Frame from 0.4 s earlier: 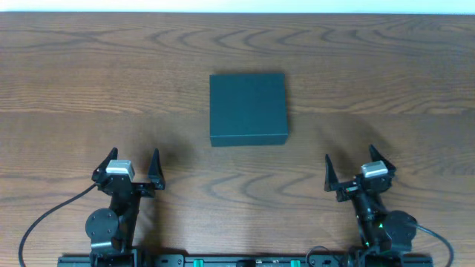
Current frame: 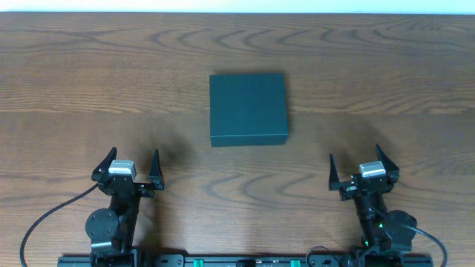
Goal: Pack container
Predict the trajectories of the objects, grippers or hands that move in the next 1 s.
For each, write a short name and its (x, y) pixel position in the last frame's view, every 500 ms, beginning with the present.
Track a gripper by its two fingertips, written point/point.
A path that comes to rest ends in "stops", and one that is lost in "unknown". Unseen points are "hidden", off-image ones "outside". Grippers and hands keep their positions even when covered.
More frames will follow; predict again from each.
right gripper: (331, 154)/(376, 145) (334, 152)/(380, 145) (321, 155)/(364, 145)

